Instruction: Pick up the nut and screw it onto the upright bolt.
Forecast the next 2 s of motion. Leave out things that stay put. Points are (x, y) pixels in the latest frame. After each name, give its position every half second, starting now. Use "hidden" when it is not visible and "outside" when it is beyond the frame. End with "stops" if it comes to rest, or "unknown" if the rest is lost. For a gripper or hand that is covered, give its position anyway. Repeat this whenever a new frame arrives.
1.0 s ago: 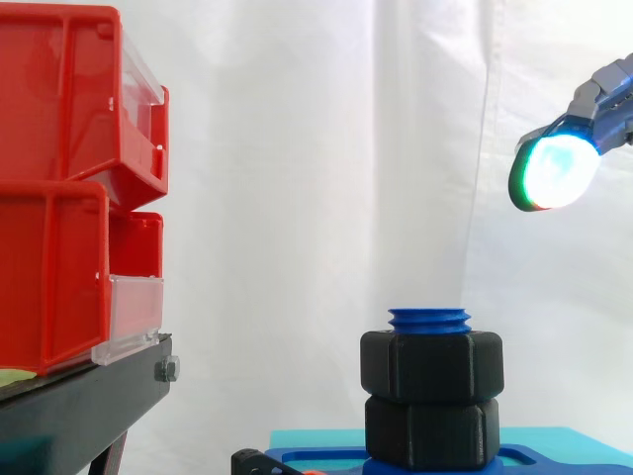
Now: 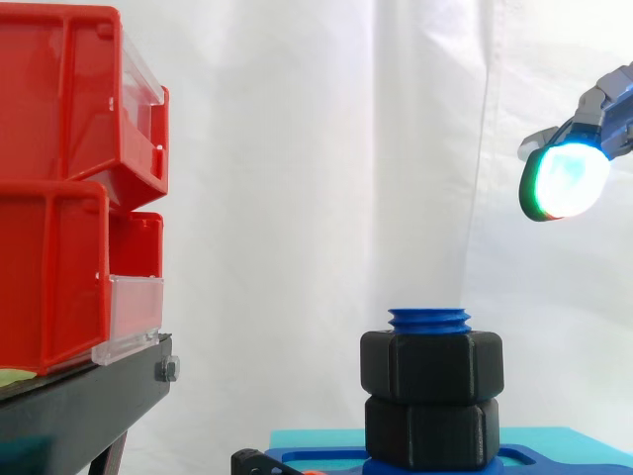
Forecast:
robot's hand: outside outside outside stops

